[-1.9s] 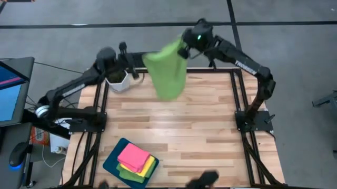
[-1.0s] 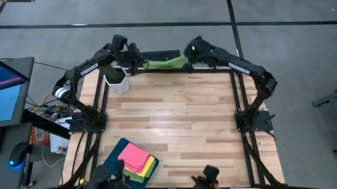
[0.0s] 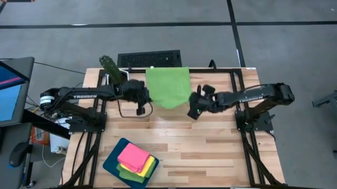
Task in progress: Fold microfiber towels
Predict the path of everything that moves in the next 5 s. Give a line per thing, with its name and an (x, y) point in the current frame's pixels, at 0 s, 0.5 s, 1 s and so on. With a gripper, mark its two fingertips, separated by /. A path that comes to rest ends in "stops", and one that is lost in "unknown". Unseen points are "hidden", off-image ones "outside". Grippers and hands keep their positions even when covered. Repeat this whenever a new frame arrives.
green microfiber towel: (168, 87) (170, 97) (169, 95) (169, 94) (169, 92) stops
robot's left gripper: (153, 100)/(153, 100) (151, 118)/(151, 118) (149, 111)/(149, 111) (146, 97)/(146, 97) (146, 88)/(146, 88) (149, 89)/(149, 89) (149, 88)/(149, 88) (148, 86)/(149, 86) (147, 84)/(149, 87) (153, 91)/(153, 95) (156, 88)/(156, 91)
robot's right gripper: (193, 99)/(193, 99) (196, 115)/(196, 115) (195, 105)/(195, 105) (192, 86)/(192, 86) (192, 85)/(192, 85) (194, 82)/(194, 82) (193, 82)/(193, 82) (193, 80)/(194, 80) (193, 78)/(194, 77) (191, 80)/(194, 76) (190, 80)/(194, 76)

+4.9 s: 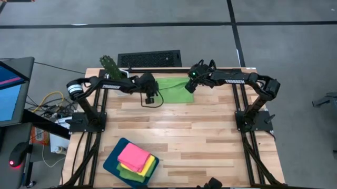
robot's left gripper: (156, 88)/(157, 91) (155, 89)/(155, 93) (155, 89)/(155, 89) (155, 90)/(155, 91) (154, 88)/(155, 93) (153, 88)/(153, 89) (153, 88)/(153, 88) (150, 87)/(150, 87) (150, 86)/(150, 86) (149, 82)/(150, 87) (150, 82)/(150, 82)

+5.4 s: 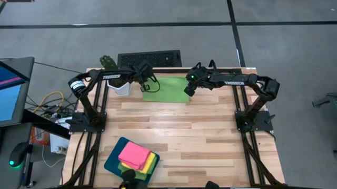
green microfiber towel: (166, 89) (166, 89) (166, 89) (166, 89) (166, 89) (166, 89) (167, 90) (167, 94) (167, 92) (169, 80) (169, 88)
robot's left gripper: (145, 78)/(145, 78) (147, 79)/(147, 80) (144, 74)/(146, 81) (146, 95)/(146, 101) (144, 97)/(145, 103) (145, 97)/(145, 103) (145, 99)/(145, 100) (145, 97)/(145, 97) (144, 85)/(144, 85) (145, 78)/(145, 78) (145, 105)/(145, 105)
robot's right gripper: (189, 83)/(192, 79) (189, 83)/(192, 79) (186, 89)/(189, 85) (184, 96)/(186, 91) (187, 101)/(188, 96) (186, 104)/(187, 99) (187, 104)/(187, 101) (189, 99)/(189, 98) (191, 88)/(191, 88) (193, 78)/(194, 77) (191, 106)/(191, 106)

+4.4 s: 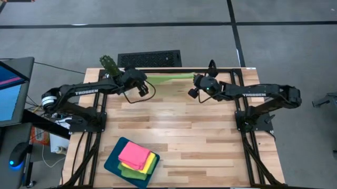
green microfiber towel: (168, 78) (169, 87) (169, 95) (170, 98) stops
robot's left gripper: (145, 77)/(145, 77) (145, 102)/(145, 102) (146, 96)/(146, 96) (148, 93)/(148, 93) (148, 92)/(150, 95) (155, 88)/(157, 95) (158, 95)/(158, 96) (158, 97)/(158, 98) (161, 93)/(161, 94) stops
robot's right gripper: (194, 76)/(194, 76) (191, 103)/(191, 103) (192, 100)/(192, 100) (193, 97)/(194, 97) (194, 96)/(196, 94) (192, 93)/(195, 89) (193, 97)/(195, 95) (194, 98)/(195, 97) (192, 90)/(194, 89) (190, 97)/(191, 96) (188, 92)/(189, 90)

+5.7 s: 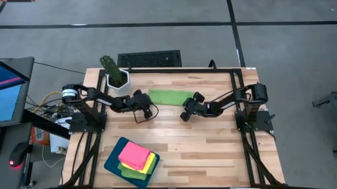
green microfiber towel: (171, 98) (171, 98) (172, 98) (173, 104) (176, 110) (179, 112) stops
robot's left gripper: (153, 103)/(153, 103) (154, 105)/(154, 105) (152, 100)/(152, 100) (153, 108)/(153, 108) (155, 115)/(155, 115) (170, 111)/(170, 111) (180, 115)/(180, 115) (177, 117)/(177, 117) (175, 118)/(175, 118) stops
robot's right gripper: (183, 105)/(184, 104) (182, 103)/(183, 101) (183, 106)/(184, 104) (187, 110)/(188, 109) (189, 118)/(190, 116) (189, 117)/(190, 116) (195, 120)/(196, 118) (198, 121)/(199, 120) (198, 124)/(199, 118) (198, 123)/(199, 119) (197, 120)/(197, 119)

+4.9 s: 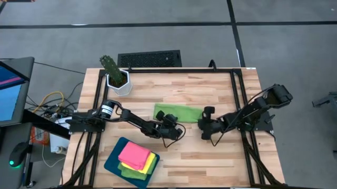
green microfiber towel: (178, 113) (174, 113) (172, 115) (171, 118) (170, 121) (168, 122) (166, 123) stops
robot's left gripper: (176, 120)/(176, 120) (177, 120)/(177, 120) (179, 122)/(179, 122) (180, 126)/(180, 126) (178, 130)/(178, 130) (169, 129)/(169, 129) (156, 128)/(156, 128) (159, 128)/(159, 128) stops
robot's right gripper: (198, 121)/(198, 121) (187, 114)/(187, 114) (179, 116)/(179, 115) (177, 114)/(177, 113) (176, 119)/(176, 118) (175, 120)/(175, 119) (172, 120)/(172, 119) (171, 120)/(171, 119) (162, 121)/(162, 120) (162, 124)/(162, 123) (161, 126)/(160, 120)

